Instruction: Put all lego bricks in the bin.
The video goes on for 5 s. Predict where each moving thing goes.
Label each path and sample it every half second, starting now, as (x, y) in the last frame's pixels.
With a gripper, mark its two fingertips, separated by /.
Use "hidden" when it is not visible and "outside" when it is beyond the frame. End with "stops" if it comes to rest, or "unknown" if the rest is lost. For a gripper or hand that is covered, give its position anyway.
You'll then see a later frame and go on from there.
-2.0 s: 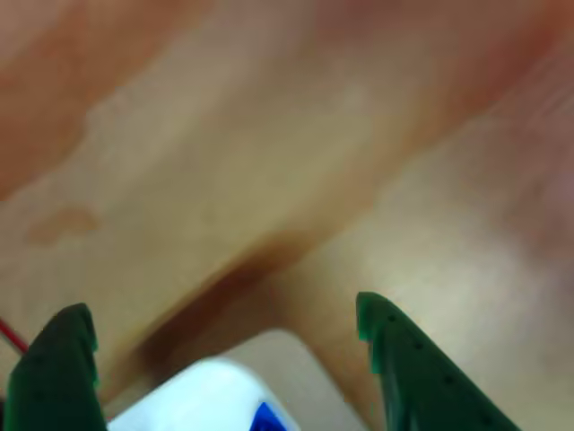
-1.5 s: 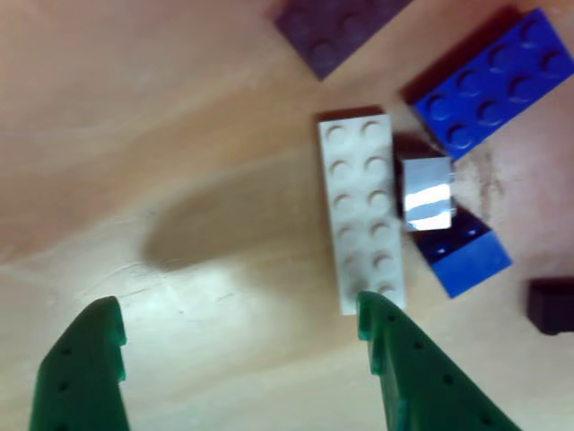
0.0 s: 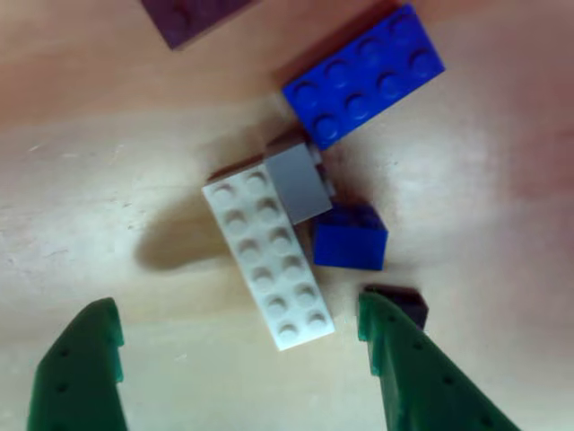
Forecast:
white 2x6 brick: (268, 256) (324, 295) (333, 287) (361, 249) hidden hidden hidden hidden (404, 260) hidden hidden
light gray 2x4 brick: hidden hidden hidden hidden (218, 149) (223, 232) (291, 303) (319, 338) (313, 323) hidden hidden
dark gray 2x6 brick: (229, 0) (208, 13) hidden hidden (442, 43) (531, 86) (572, 153) hidden hidden hidden (265, 197)
small black brick: (393, 316) (368, 400) hidden hidden hidden hidden hidden hidden hidden hidden hidden
gray 2x2 brick: (300, 181) (351, 162) hidden hidden hidden hidden hidden hidden hidden hidden (414, 79)
blue 2x4 brick: (363, 76) (411, 58) hidden hidden hidden hidden hidden hidden hidden hidden (332, 4)
blue 2x2 brick: (350, 237) (403, 241) hidden hidden hidden hidden hidden hidden hidden hidden hidden
green gripper: (111, 299)/(362, 294) (283, 290)/(362, 294) (261, 291)/(363, 294) (158, 293)/(361, 294) (148, 292)/(361, 293) (147, 292)/(361, 293) (244, 287)/(361, 292) (279, 288)/(364, 293) (250, 288)/(362, 293) (183, 292)/(361, 293) (133, 295)/(361, 293)

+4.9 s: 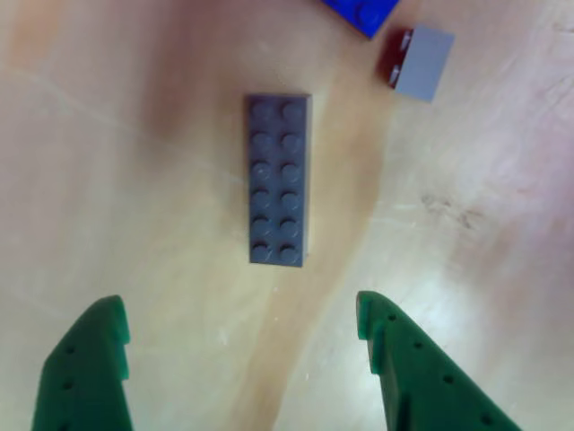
dark gray 2x6 brick: (279, 180) (265, 233) (326, 199) (334, 202) (308, 286) (326, 291) hidden hidden hidden hidden hidden
small black brick: hidden hidden hidden hidden (572, 409) hidden hidden (461, 119) (418, 185) (375, 251) (333, 317)
gray 2x2 brick: (422, 63) (397, 117) (413, 98) (419, 107) (380, 182) hidden hidden hidden hidden hidden hidden
blue 2x4 brick: (345, 0) (302, 19) (332, 19) (346, 23) (286, 57) hidden hidden hidden hidden hidden hidden
green gripper: (118, 297)/(361, 293) (231, 292)/(361, 293) (254, 295)/(361, 293) (183, 293)/(361, 293) (267, 290)/(362, 293) (275, 290)/(364, 294) (223, 290)/(363, 293) (171, 290)/(361, 293) (216, 290)/(362, 293) (260, 291)/(362, 293) (305, 291)/(362, 293)

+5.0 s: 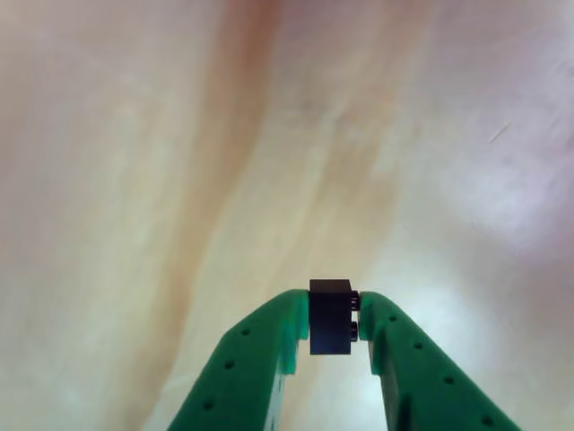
white 2x6 brick: hidden hidden (371, 334) hidden hidden hidden hidden (352, 354) hidden hidden hidden
light gray 2x4 brick: hidden hidden (321, 346) hidden hidden hidden hidden (303, 370) hidden hidden hidden
dark gray 2x6 brick: hidden hidden (375, 274) hidden hidden hidden hidden (327, 307) (342, 410) hidden hidden
small black brick: (333, 317) (336, 354) (339, 383) hidden hidden hidden hidden (328, 403) hidden hidden hidden
gray 2x2 brick: hidden hidden hidden (344, 178) (319, 246) (319, 301) (326, 303) (326, 304) hidden hidden hidden
blue 2x4 brick: hidden hidden hidden (113, 127) (50, 205) (0, 272) hidden hidden hidden (343, 136) (282, 239)
blue 2x2 brick: hidden hidden hidden hidden hidden (206, 65) hidden hidden hidden hidden (567, 268)
green gripper: (305, 291)/(362, 293) (184, 298)/(362, 293) (96, 302)/(361, 293) (144, 294)/(361, 293) (207, 290)/(361, 292) (278, 289)/(365, 292) (284, 290)/(366, 293) (284, 290)/(366, 294) (143, 297)/(362, 294) (125, 297)/(361, 294) (141, 293)/(361, 293)

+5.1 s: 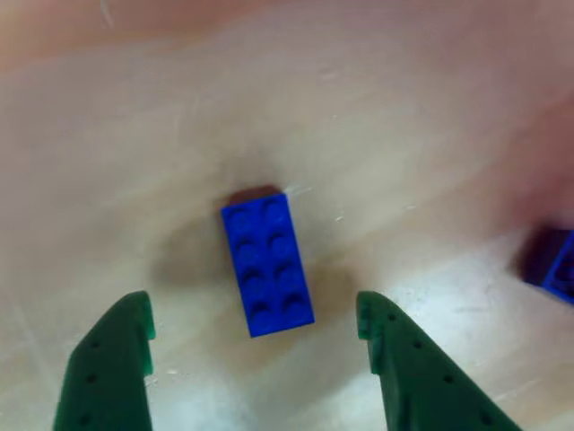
white 2x6 brick: hidden hidden (442, 224) hidden hidden hidden hidden hidden hidden hidden (370, 195)
light gray 2x4 brick: hidden hidden (377, 231) hidden hidden hidden hidden hidden hidden hidden (299, 207)
dark gray 2x6 brick: hidden hidden (448, 154) hidden hidden hidden hidden hidden hidden hidden (374, 112)
small black brick: hidden hidden (395, 260) hidden hidden hidden hidden hidden hidden hidden (317, 235)
gray 2x2 brick: hidden hidden (309, 348) hidden hidden hidden hidden hidden hidden hidden (235, 337)
blue 2x4 brick: (267, 265) (303, 281) (324, 291) hidden hidden hidden hidden hidden hidden hidden (285, 157)
blue 2x2 brick: (567, 268) hidden hidden hidden (329, 170) (319, 228) (307, 301) (288, 319) (317, 329) (324, 328) (319, 310)
green gripper: (144, 293)/(361, 293) (232, 291)/(363, 293) (285, 290)/(364, 294) (107, 306)/(362, 294) (132, 296)/(361, 293) (202, 291)/(361, 293) (268, 288)/(361, 293) (231, 287)/(362, 292) (272, 289)/(364, 293) (279, 290)/(364, 295) (217, 293)/(361, 295)

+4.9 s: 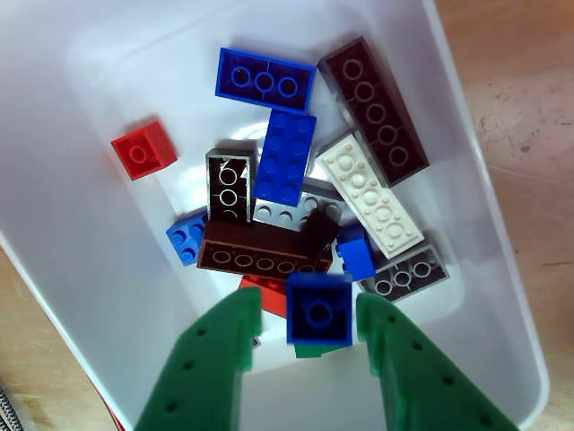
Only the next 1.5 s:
green gripper: (257, 288)/(361, 295) (56, 313)/(361, 295) (211, 305)/(361, 296) (335, 298)/(361, 296)

